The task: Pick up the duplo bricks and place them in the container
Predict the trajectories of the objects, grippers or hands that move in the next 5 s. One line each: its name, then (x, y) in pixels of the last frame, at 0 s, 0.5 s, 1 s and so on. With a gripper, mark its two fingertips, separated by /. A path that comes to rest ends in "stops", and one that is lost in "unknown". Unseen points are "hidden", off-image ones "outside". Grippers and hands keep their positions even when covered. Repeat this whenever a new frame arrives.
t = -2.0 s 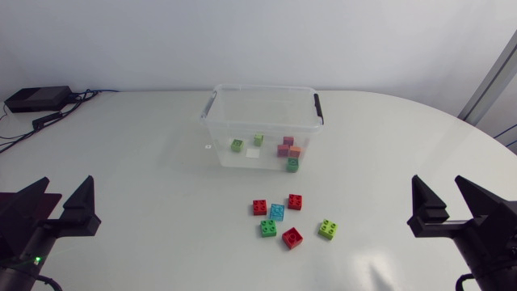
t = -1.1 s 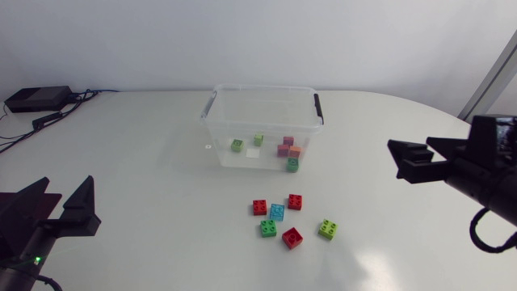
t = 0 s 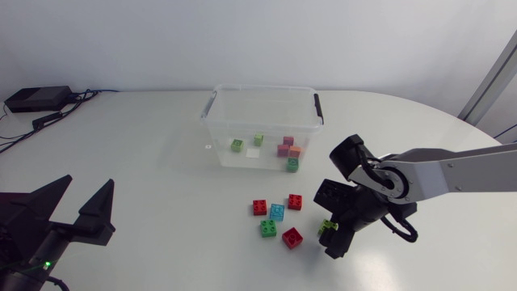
lime green duplo brick: (327, 229) (340, 220) (330, 137) (283, 112) (244, 148) (244, 148) hidden hidden (244, 148) (244, 143) (245, 141)
red duplo brick: (259, 207) (259, 207) (259, 207) (259, 207) (259, 207) (259, 207) (259, 207) (258, 173) (241, 98) (248, 157) (252, 158)
red duplo brick: (295, 201) (295, 201) (295, 201) (295, 201) (295, 201) (295, 201) (295, 201) (295, 201) (294, 202) (312, 163) (306, 114)
robot's left gripper: (75, 179)/(119, 185) (56, 159)/(100, 164) (120, 146)/(155, 154) (197, 173)/(210, 205) (244, 181)/(246, 213) (252, 195)/(253, 221) (252, 207)/(254, 219) (249, 176)/(252, 189) (234, 106)/(242, 113) (227, 95)/(250, 111) (230, 170)/(240, 206)
robot's right gripper: (321, 249)/(333, 225) (340, 234)/(345, 224) (333, 132)/(342, 124) (285, 100)/(296, 94) (322, 125)/(349, 109) (329, 188)/(353, 168) (314, 225)/(327, 197) (292, 219)/(301, 193) (292, 213)/(295, 203) (314, 176)/(318, 166) (303, 114)/(310, 106)

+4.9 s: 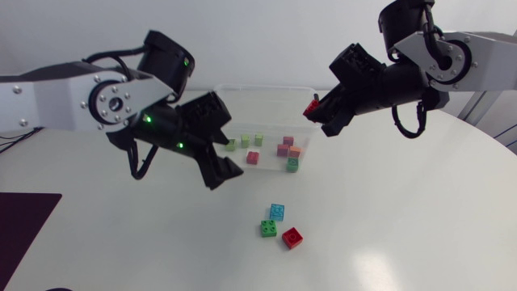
red duplo brick: (312, 108) (282, 139) hidden hidden hidden (262, 157) (267, 157) (276, 158) (277, 158) hidden hidden
green duplo brick: (268, 228) (268, 228) (268, 228) hidden hidden (246, 118) (240, 124) (247, 147) (248, 147) hidden hidden
red duplo brick: (292, 238) (292, 238) (292, 238) (292, 238) hidden hidden hidden (310, 149) hidden hidden hidden
robot's left gripper: (228, 147)/(242, 180) (245, 209)/(248, 248) (258, 220)/(263, 251) (266, 227)/(270, 245) (254, 178)/(260, 190) (243, 102)/(253, 110) (229, 101)/(252, 115) (218, 88)/(247, 119) (257, 187)/(264, 227) (276, 198)/(273, 234) (276, 205)/(272, 234)
robot's right gripper: (306, 121)/(313, 112) (289, 110)/(308, 96) (323, 159)/(347, 139) (331, 218)/(352, 190) (297, 249)/(318, 223) (284, 248)/(301, 230) (302, 214)/(311, 207) (301, 126)/(311, 121) (283, 109)/(310, 100) (332, 144)/(363, 133) (352, 173)/(383, 158)

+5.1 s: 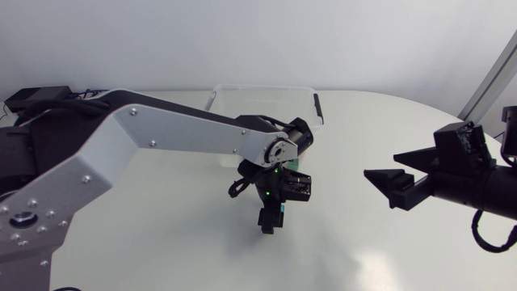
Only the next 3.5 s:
translucent blue duplo brick: (277, 212) hidden (258, 83) (246, 133) (243, 143) stops
robot's left gripper: (277, 204)/(274, 230) (277, 182)/(277, 195) (253, 83)/(261, 93) (214, 80)/(239, 98) (133, 30)/(179, 52) (49, 68)/(111, 91) (37, 126)/(97, 143) (61, 170)/(109, 176)
robot's right gripper: (358, 177)/(389, 162) (408, 153)/(450, 140) (419, 160)/(466, 149) (430, 172)/(485, 160) (407, 182)/(455, 170) (397, 187)/(443, 176) (396, 187)/(442, 177) (401, 182)/(447, 179)

